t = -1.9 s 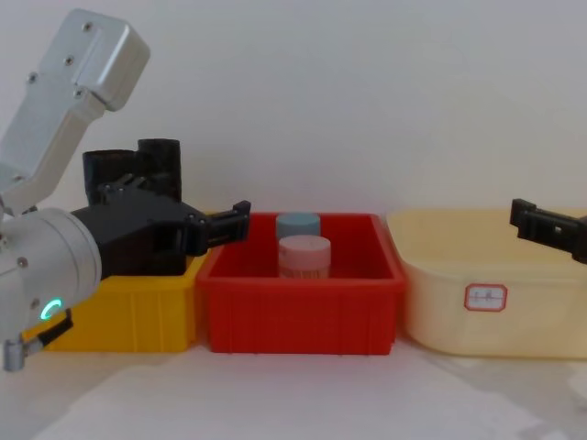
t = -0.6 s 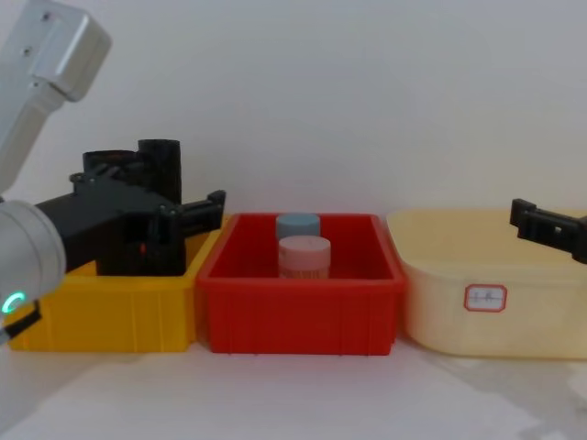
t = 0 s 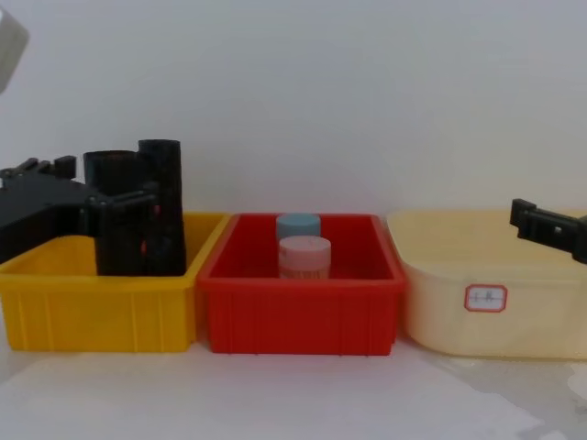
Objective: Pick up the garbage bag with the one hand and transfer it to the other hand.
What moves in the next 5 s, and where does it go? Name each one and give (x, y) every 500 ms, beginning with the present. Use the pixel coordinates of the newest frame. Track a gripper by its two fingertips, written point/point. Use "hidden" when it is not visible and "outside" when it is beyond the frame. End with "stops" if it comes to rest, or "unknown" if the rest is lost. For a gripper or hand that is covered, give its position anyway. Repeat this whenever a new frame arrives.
black garbage bag roll: (117, 236) (117, 236) (118, 235) (118, 235) (119, 234) (123, 225) (161, 177) (221, 124) (305, 83) (396, 63) (469, 63)
robot's left gripper: (78, 160)/(155, 188) (56, 158)/(133, 183) (57, 159)/(132, 180) (70, 167)/(141, 184) (104, 168)/(164, 181) (121, 161)/(158, 169) (154, 109)/(189, 119) (223, 52)/(258, 62) (312, 5)/(348, 13) outside outside

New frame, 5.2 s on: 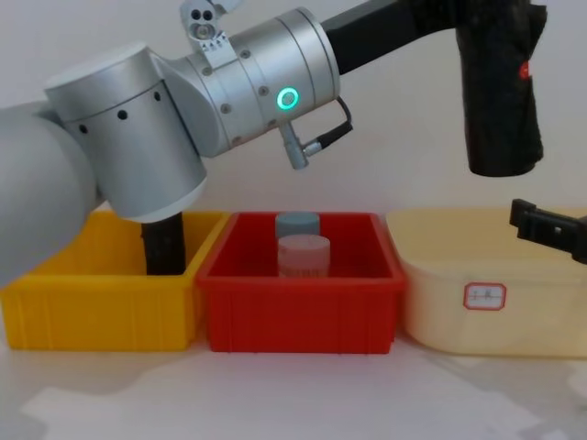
black garbage bag roll: (498, 63) (505, 64) (507, 64) (507, 64) (504, 65) (499, 66) (494, 67) (483, 61) (477, 46) (474, 30) (464, 21)
robot's right gripper: (508, 208)/outside (508, 205)/outside (496, 187)/(580, 160) (465, 180)/(546, 145) (452, 168)/(530, 130) (440, 149)/(518, 115) (429, 135)/(475, 116) (420, 120)/(455, 106) (416, 102)/(450, 89) (416, 85)/(452, 73) (407, 67)/(443, 57)

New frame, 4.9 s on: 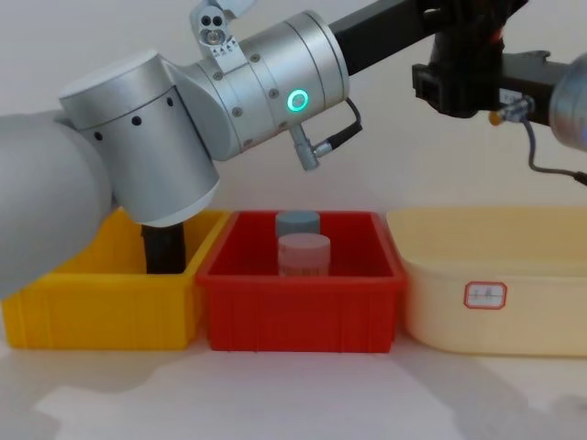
black garbage bag roll: (471, 22) (437, 15) (493, 28) (549, 41) (578, 47) (583, 50) (585, 51) (585, 51) (578, 53) (571, 70) (575, 150)
robot's left gripper: outside outside (412, 16)/(486, 13) (409, 49)/(483, 47) (408, 58)/(483, 56) stops
robot's right gripper: (412, 70)/(448, 60) (383, 62)/(419, 53) (443, 71)/(481, 64) (509, 83)/(550, 79) (533, 89)/(574, 86) (540, 92)/(581, 89) (541, 93)/(583, 90) (542, 93)/(584, 90) (531, 92)/(571, 87) (529, 113)/(567, 107) (536, 129)/outside

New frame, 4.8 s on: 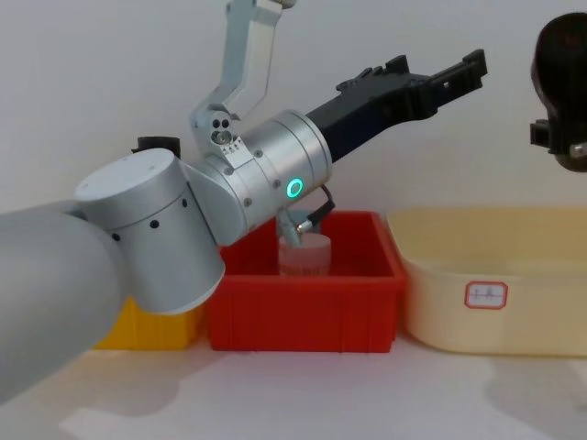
black garbage bag roll: (571, 90) (582, 241) hidden hidden hidden hidden hidden hidden hidden hidden hidden
robot's left gripper: (408, 61)/(482, 60) (408, 61)/(482, 60) (408, 61)/(482, 60) (380, 52)/(454, 53) (306, 31)/(382, 39) (216, 4)/(296, 20) outside/(238, 5) outside outside stops
robot's right gripper: (538, 126)/outside (523, 117)/outside (508, 84)/outside (467, 60)/(548, 43) (417, 51)/(494, 31) (361, 50)/(435, 30) (303, 59)/(374, 38) (261, 101)/(326, 73) (257, 147)/(314, 116) (259, 175)/(314, 144) (266, 212)/(317, 177)

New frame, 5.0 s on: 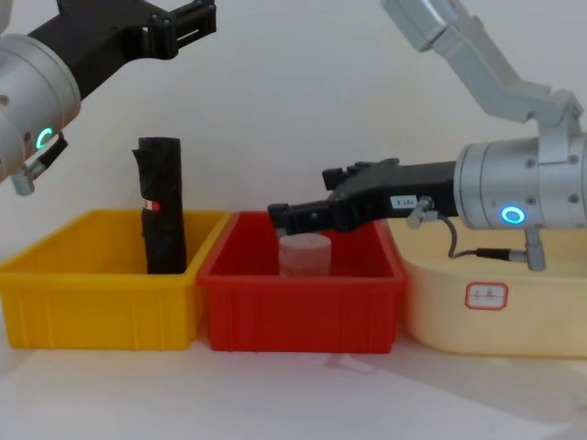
toothpick jar with pink lid: (305, 280) (305, 280) (305, 280) (305, 280) (305, 280) (306, 278) (303, 256) (303, 211) (333, 152) (418, 154) (517, 253)
robot's right gripper: (266, 212)/(317, 177) (268, 226)/(315, 189) (275, 235)/(319, 197) (281, 251)/(320, 210) (277, 259)/(311, 217) (281, 256)/(303, 226) (280, 249)/(302, 219) (272, 181)/(297, 153) (306, 112)/(333, 86) (393, 115)/(422, 90) (437, 147)/(480, 110)

